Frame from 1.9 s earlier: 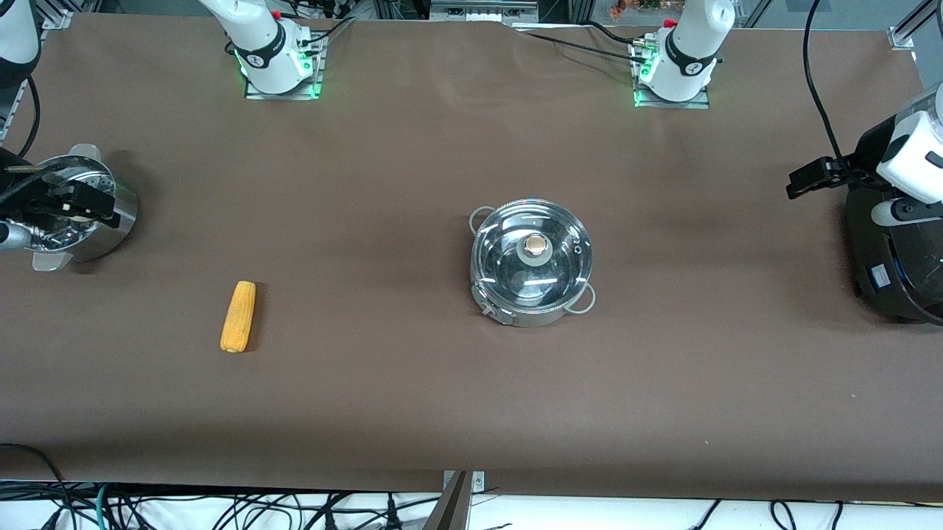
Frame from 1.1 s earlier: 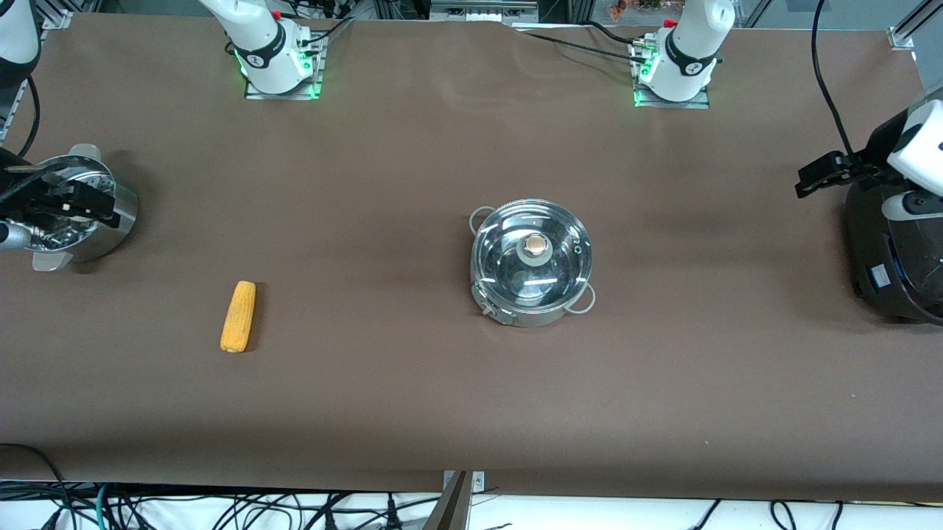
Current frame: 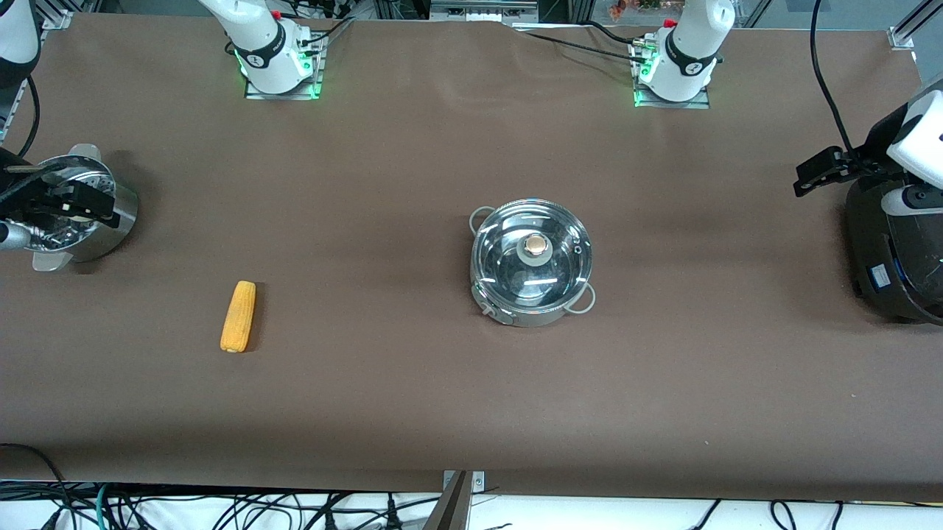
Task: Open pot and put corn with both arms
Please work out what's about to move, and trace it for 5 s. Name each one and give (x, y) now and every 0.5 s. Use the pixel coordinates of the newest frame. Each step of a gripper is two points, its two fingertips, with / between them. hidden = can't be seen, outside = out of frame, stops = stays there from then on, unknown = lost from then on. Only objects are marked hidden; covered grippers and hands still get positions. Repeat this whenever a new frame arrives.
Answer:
robot's left gripper: (798, 190)/(858, 186) (802, 191)/(862, 186) (802, 191)/(862, 186) (803, 191)/(863, 187) (804, 191)/(863, 187) (800, 188)/(859, 184) (787, 198)/(845, 195) (731, 202)/(789, 201) (612, 208)/(665, 203) (541, 219)/(589, 218) (511, 231)/(557, 231)
robot's right gripper: (54, 225)/(115, 223) (54, 225)/(115, 223) (45, 225)/(107, 224) (40, 232)/(103, 231) (55, 244)/(115, 243) (65, 252)/(123, 251) (88, 274)/(142, 274) (138, 294)/(186, 293) (172, 293)/(215, 292) (193, 297)/(233, 297) (210, 308)/(249, 307)

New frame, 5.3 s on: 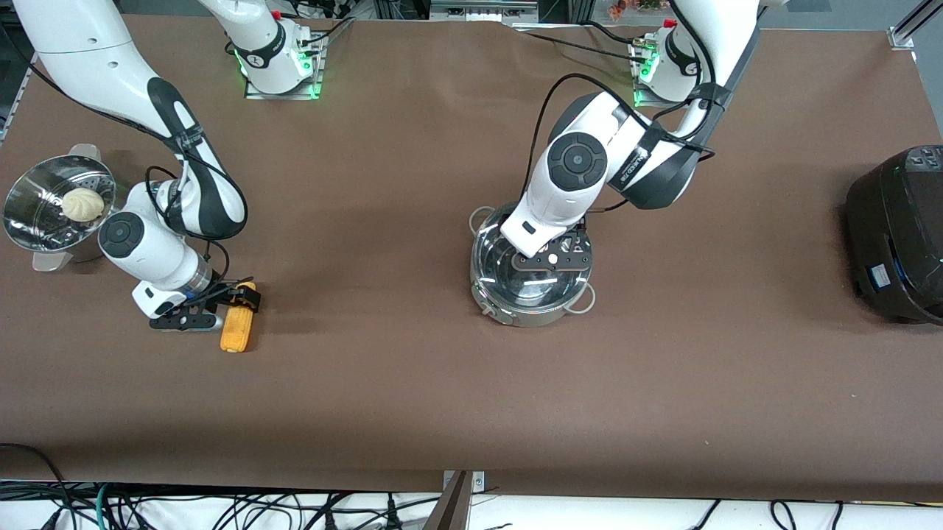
yellow corn cob: (237, 317) (237, 317) (237, 317) (233, 319) (217, 317) (201, 311) (196, 303) (216, 292) (281, 269) (382, 242) (458, 243)
glass pot lid with knob: (533, 253) (533, 253) (533, 253) (533, 253) (558, 253) (627, 261) (701, 273) (724, 280) (723, 288) (715, 296) (715, 296)
robot's left gripper: (514, 237)/(558, 237) (513, 244)/(555, 244) (518, 245)/(549, 245) (522, 246)/(546, 246) (534, 243)/(558, 243) (623, 252)/(650, 254) (705, 263)/(730, 269) (723, 269)/(745, 277) (720, 281)/(741, 289) (715, 286)/(737, 294) (713, 278)/(752, 292)
robot's right gripper: (214, 309)/(253, 309) (218, 313)/(255, 313) (229, 316)/(248, 316) (229, 319)/(246, 318) (209, 317)/(224, 316) (194, 310)/(210, 309) (187, 302)/(204, 301) (204, 290)/(221, 287) (270, 273)/(288, 272) (372, 239)/(391, 238) (466, 237)/(483, 235)

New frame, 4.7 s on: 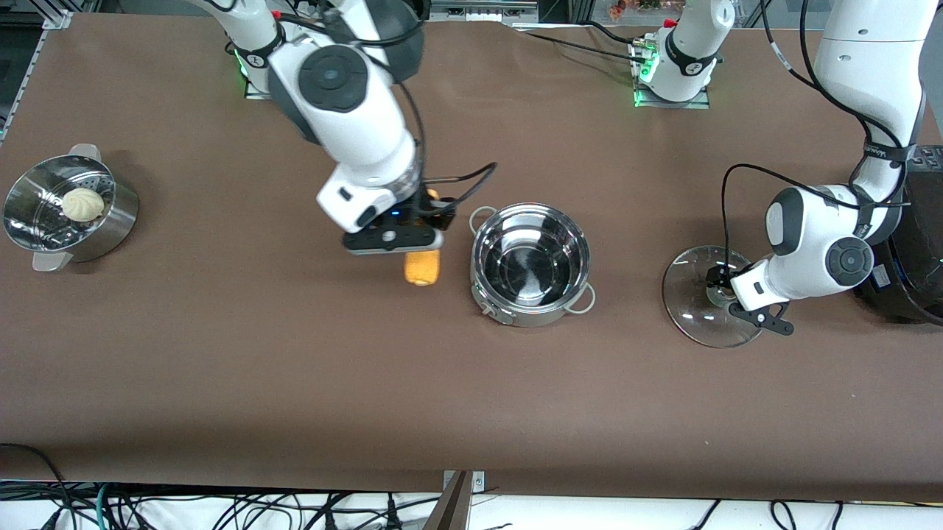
yellow corn cob: (423, 239) (481, 245) (515, 256) (526, 269) (530, 273) (532, 275) (530, 269) (527, 260) (522, 259) stops
robot's left gripper: (712, 284)/(744, 296) (718, 261)/(758, 275) (764, 229)/(815, 244) (848, 145)/(913, 158) (828, 151)/(889, 155) (811, 152)/(873, 155) stops
robot's right gripper: (417, 238)/(435, 237) (487, 239)/(504, 238) (503, 258)/(519, 256) (520, 269)/(536, 267) (520, 274)/(535, 272) (522, 275)/(535, 273) (511, 268)/(552, 262) (495, 278)/(539, 273) (430, 284)/(479, 281) (309, 297)/(365, 294) (130, 298)/(192, 305)

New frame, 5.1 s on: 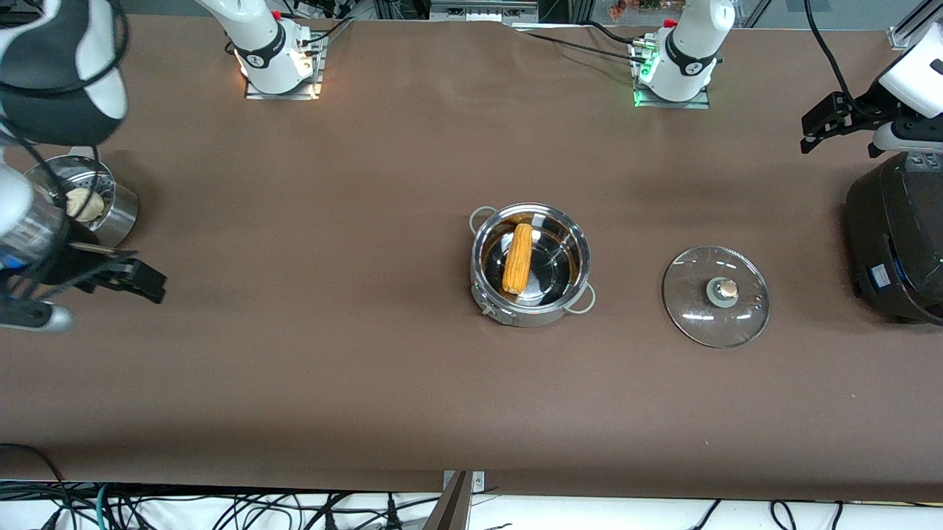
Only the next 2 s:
robot's right gripper: (93, 286)/(155, 296) (41, 225)/(103, 240) (31, 205)/(93, 215) (48, 196)/(108, 205) (59, 199)/(118, 207)

